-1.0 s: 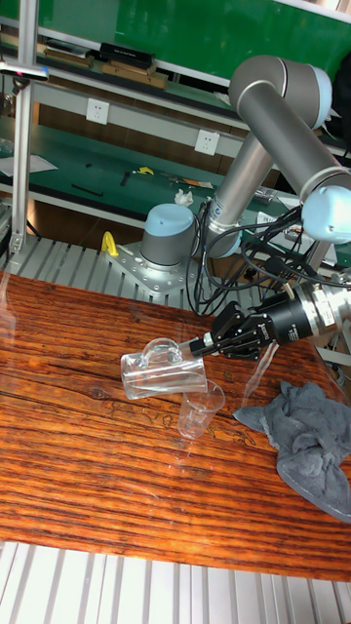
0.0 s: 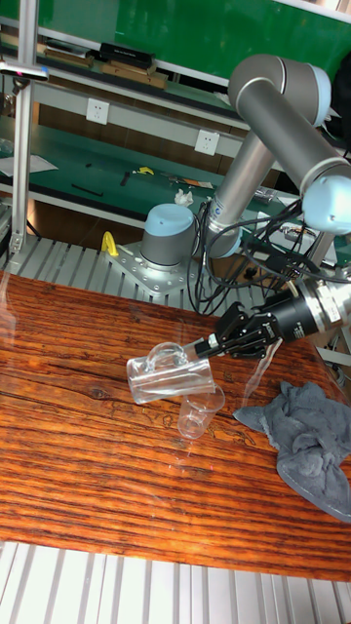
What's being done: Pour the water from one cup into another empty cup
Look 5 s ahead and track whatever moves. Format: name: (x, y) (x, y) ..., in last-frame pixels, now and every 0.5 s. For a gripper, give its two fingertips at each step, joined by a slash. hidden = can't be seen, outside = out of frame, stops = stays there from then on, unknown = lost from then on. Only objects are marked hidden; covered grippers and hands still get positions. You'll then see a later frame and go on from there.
clear handled mug with water: (171, 375) (164, 378) (155, 381) (149, 382) (146, 380) (143, 377) (143, 374) (146, 370) (149, 366) (147, 367) (144, 371)
black robot gripper: (197, 351)/(198, 348) (187, 353)/(188, 350) (174, 355)/(175, 353) (163, 357)/(165, 355) (155, 358)/(157, 355) (147, 359)/(149, 356) (143, 359)/(145, 356) (146, 357)/(147, 355) (148, 356)/(149, 353) (145, 360)/(147, 357) (142, 366)/(144, 361)

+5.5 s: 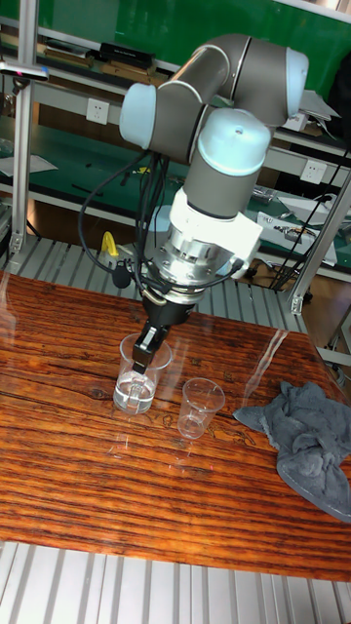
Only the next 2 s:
black robot gripper: (139, 371)/(141, 366) (158, 376)/(162, 368) (178, 380)/(183, 371) (199, 388)/(204, 378) (220, 401)/(227, 392)

